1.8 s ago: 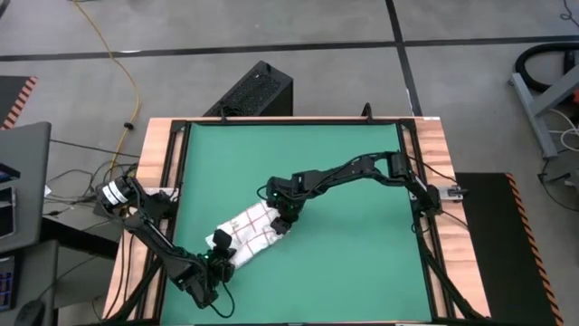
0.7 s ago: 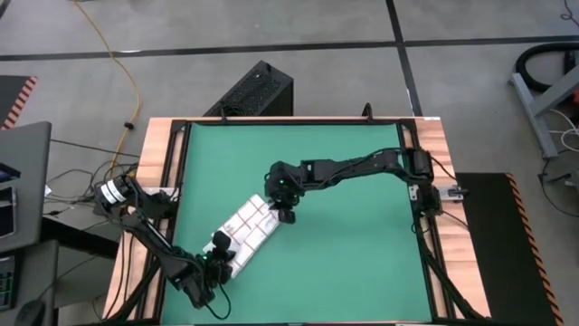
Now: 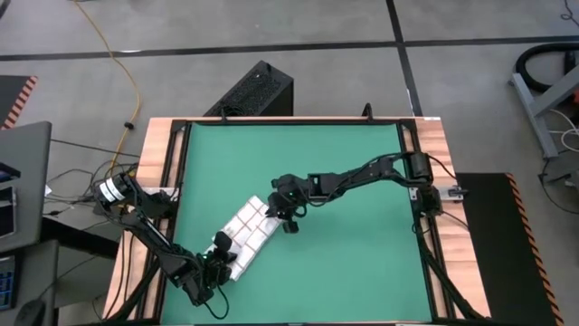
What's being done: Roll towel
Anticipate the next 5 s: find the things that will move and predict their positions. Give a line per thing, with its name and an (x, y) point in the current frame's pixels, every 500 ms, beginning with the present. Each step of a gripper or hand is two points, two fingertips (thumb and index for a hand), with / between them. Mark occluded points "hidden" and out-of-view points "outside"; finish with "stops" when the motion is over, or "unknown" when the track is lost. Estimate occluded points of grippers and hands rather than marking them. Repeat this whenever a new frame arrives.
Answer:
white checkered towel: (243, 237) (243, 237) (242, 237) (243, 238) (243, 238) (245, 241) (249, 245) (251, 245) (253, 245) (256, 242) (257, 239)
robot's left gripper: (234, 254)/(234, 254) (234, 254)/(234, 254) (235, 252)/(235, 252) (247, 253)/(247, 253) (244, 250)/(244, 250) (242, 252)/(242, 252) (240, 254)/(240, 254) (242, 250)/(242, 250) (243, 250)/(243, 250) (244, 247)/(244, 247) (245, 234)/(245, 234)
robot's right gripper: (265, 216)/(264, 213) (265, 218)/(265, 215) (267, 221)/(267, 217) (267, 222)/(267, 218) (265, 218)/(264, 214) (259, 204)/(258, 201) (262, 207)/(262, 207) (267, 209)/(267, 209) (266, 213)/(266, 212) (277, 212)/(277, 211) (289, 216)/(289, 215)

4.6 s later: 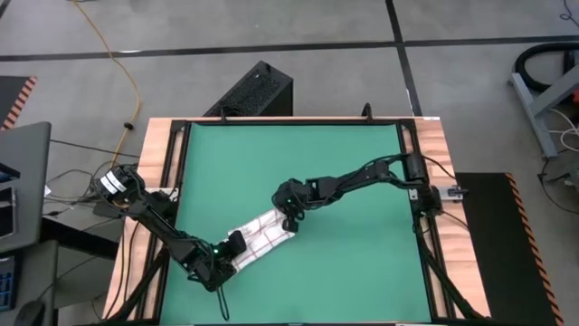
white checkered towel: (256, 242) (257, 239) (259, 240) (261, 242) (265, 244) (270, 245) (273, 243) (274, 240) (275, 235) (278, 236) (279, 244)
robot's left gripper: (243, 245)/(243, 245) (245, 231)/(245, 231) (236, 249)/(236, 249) (241, 257)/(241, 257) (238, 249)/(238, 249) (242, 242)/(242, 242) (243, 238)/(243, 238) (242, 232)/(242, 232) (242, 228)/(242, 228) (246, 233)/(246, 233) (252, 248)/(252, 248)
robot's right gripper: (284, 211)/(284, 210) (290, 217)/(290, 216) (290, 216)/(290, 215) (296, 222)/(296, 221) (303, 233)/(304, 232) (312, 231)/(313, 230) (311, 244)/(313, 236) (301, 264)/(300, 246) (307, 253)/(307, 238) (311, 250)/(311, 248) (306, 254)/(307, 252)

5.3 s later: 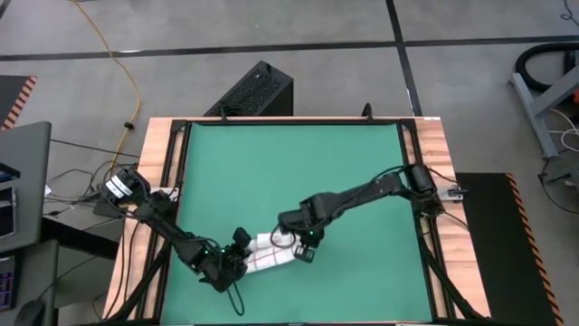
robot's left gripper: (250, 253)/(250, 253) (248, 259)/(248, 259) (249, 264)/(249, 264) (245, 263)/(245, 263) (261, 258)/(261, 258) (257, 250)/(257, 250) (256, 250)/(256, 250) (256, 250)/(256, 250) (256, 250)/(256, 250) (256, 246)/(256, 246) (253, 239)/(253, 239)
robot's right gripper: (308, 247)/(309, 246) (310, 237)/(310, 236) (306, 236)/(307, 234) (305, 236)/(306, 235) (305, 236)/(306, 234) (304, 235)/(305, 232) (300, 230)/(303, 221) (293, 225)/(295, 211) (282, 230)/(281, 222) (282, 233)/(280, 226) (284, 242)/(284, 236)

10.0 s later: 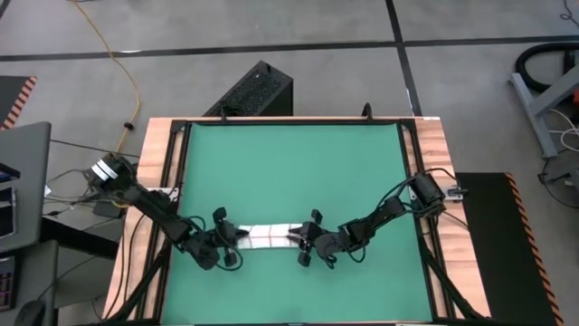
robot's left gripper: (246, 232)/(246, 232) (244, 230)/(244, 230) (241, 226)/(241, 226) (219, 199)/(219, 199) (215, 198)/(215, 198) (224, 214)/(224, 214) stops
robot's right gripper: (291, 239)/(293, 233) (289, 240)/(290, 233) (293, 228)/(294, 220) (341, 184)/(342, 176) (360, 181)/(362, 175) (366, 178)/(368, 173) stops

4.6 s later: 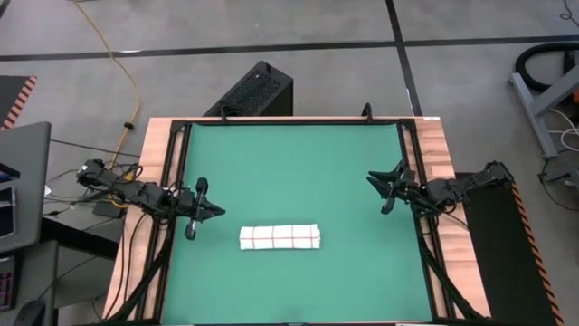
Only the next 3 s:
human hand: outside (4, 324)/(14, 320) (7, 324)/(18, 315) (9, 324)/(21, 311) stops

